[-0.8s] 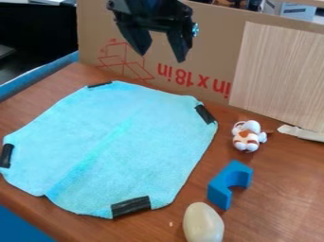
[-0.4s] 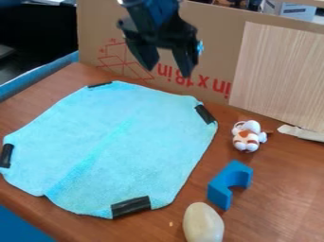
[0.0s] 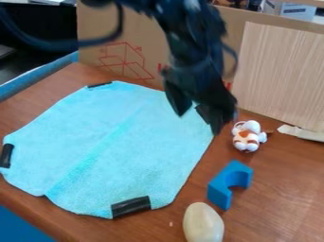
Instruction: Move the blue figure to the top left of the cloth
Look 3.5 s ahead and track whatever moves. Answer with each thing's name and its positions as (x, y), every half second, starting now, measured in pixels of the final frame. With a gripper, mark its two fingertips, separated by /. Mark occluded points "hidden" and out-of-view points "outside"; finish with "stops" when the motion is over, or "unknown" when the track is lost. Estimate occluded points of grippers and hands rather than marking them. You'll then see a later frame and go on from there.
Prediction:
blue arch block: (229, 184) (229, 184) (229, 184) (220, 183) (201, 158) (164, 133) (128, 109) (99, 89)
black robot gripper: (180, 116)/(216, 134) (202, 148)/(239, 172) (201, 166)/(239, 184) (203, 178)/(223, 187) (185, 157)/(202, 164) (150, 133)/(166, 138) (115, 109)/(130, 111) (87, 90)/(101, 90)

